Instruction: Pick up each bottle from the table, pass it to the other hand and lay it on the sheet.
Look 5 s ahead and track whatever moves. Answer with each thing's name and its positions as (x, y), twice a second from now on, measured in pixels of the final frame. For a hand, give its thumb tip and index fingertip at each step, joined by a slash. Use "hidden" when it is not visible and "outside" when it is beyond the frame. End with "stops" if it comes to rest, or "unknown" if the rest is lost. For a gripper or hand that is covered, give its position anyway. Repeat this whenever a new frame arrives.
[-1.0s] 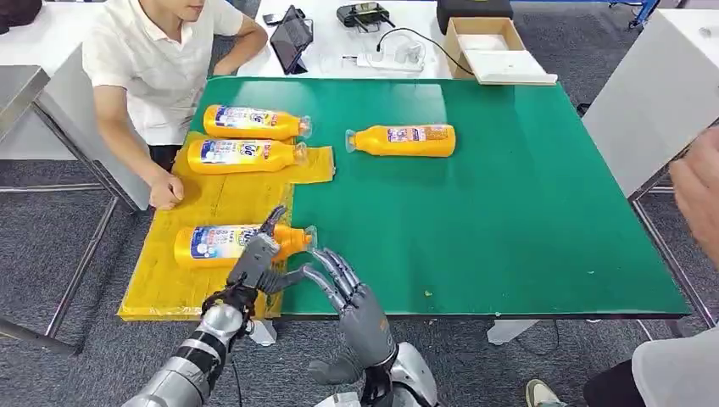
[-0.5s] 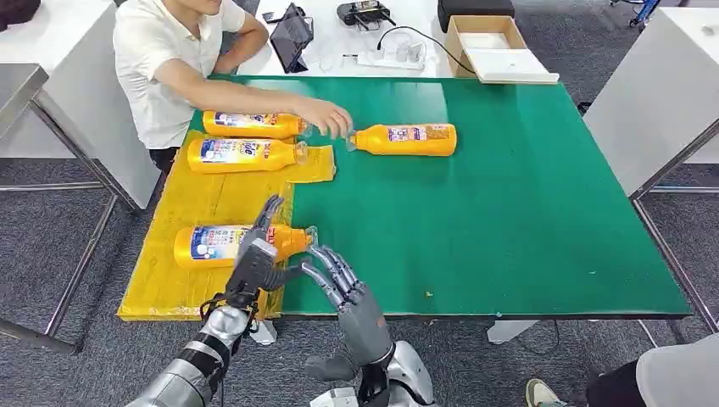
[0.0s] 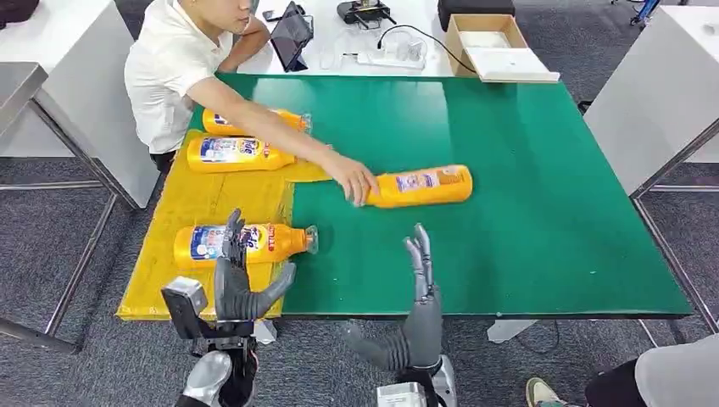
orange detergent bottle: (416, 187) (416, 230) (417, 256) (417, 256) (417, 256) (417, 256) (414, 254) (413, 252) (411, 248) (411, 241) (409, 240)
orange detergent bottle: (243, 244) (243, 244) (243, 232) (243, 203) (243, 180) stops
left robot hand: (292, 264)/(238, 210) (284, 285)/(226, 224) (283, 299)/(224, 231) (295, 303)/(236, 231) (305, 307)/(246, 231) (309, 310)/(254, 232) (315, 316)/(268, 234) (321, 319)/(281, 234) (325, 319)/(290, 235) (328, 318)/(295, 231) (328, 317)/(295, 230)
right robot hand: (347, 327)/(408, 239) (390, 300)/(449, 234) (421, 283)/(471, 229) (436, 281)/(466, 225) (447, 282)/(461, 224) (444, 291)/(459, 230) (441, 284)/(453, 230) (440, 270)/(455, 225) (440, 260)/(456, 218) (438, 258)/(453, 223) (438, 259)/(450, 226)
human hand of person in white shirt on the left: (375, 183)/(368, 200) (335, 211)/(328, 233) (301, 192)/(297, 214) (277, 103)/(280, 116) (256, 34)/(266, 41) (251, 48)/(262, 56) (249, 54)/(261, 62) stops

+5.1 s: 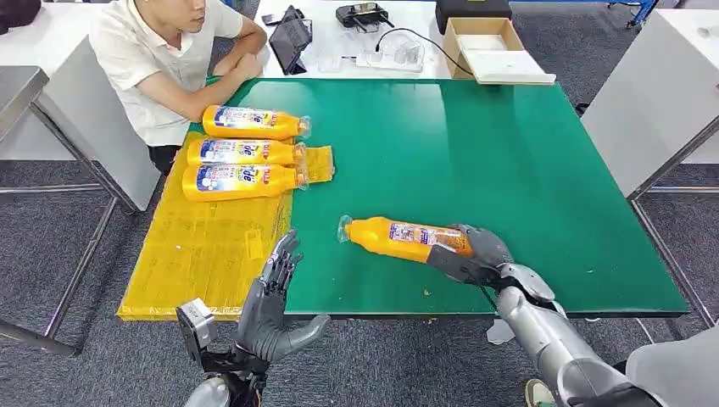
orange detergent bottle: (409, 241) (390, 250) (384, 228) (356, 239) (322, 253) (288, 267) (254, 281) (254, 276) (247, 266) (235, 253) (230, 243)
left robot hand: (328, 317)/(295, 230) (313, 302)/(271, 225) (288, 293)/(236, 233) (310, 310)/(273, 232) (309, 306)/(272, 237) (307, 302)/(271, 243) (306, 298)/(270, 248) (310, 294)/(270, 241) (289, 285)/(260, 234) (251, 274)/(245, 226) (228, 264)/(239, 219)
right robot hand: (438, 260)/(449, 226) (427, 283)/(433, 235) (411, 277)/(431, 223) (390, 286)/(404, 230) (361, 299)/(373, 240) (332, 313)/(342, 249) (303, 327)/(310, 259) (320, 350)/(329, 283) (345, 357)/(356, 279) (375, 352)/(391, 256) (400, 344)/(419, 237)

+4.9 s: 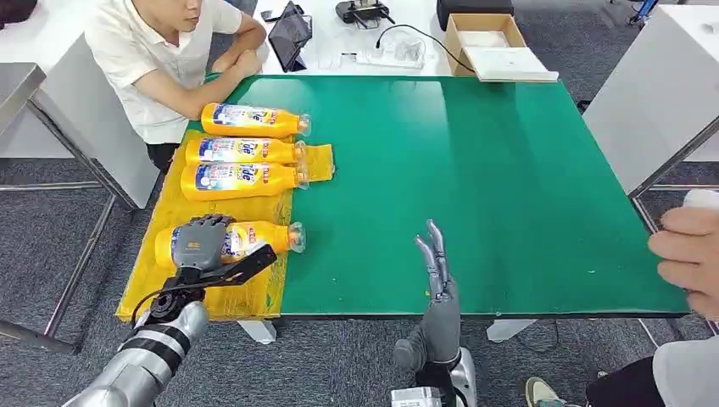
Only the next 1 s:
orange detergent bottle: (226, 243) (248, 242) (253, 243)
left robot hand: (221, 264)/(233, 220) (255, 265)/(264, 216) (279, 271)/(279, 209)
right robot hand: (399, 347)/(418, 238) (404, 333)/(422, 229) (402, 327)/(419, 232)
operator's human hand: (708, 206)/(664, 219) (717, 190)/(698, 196) outside

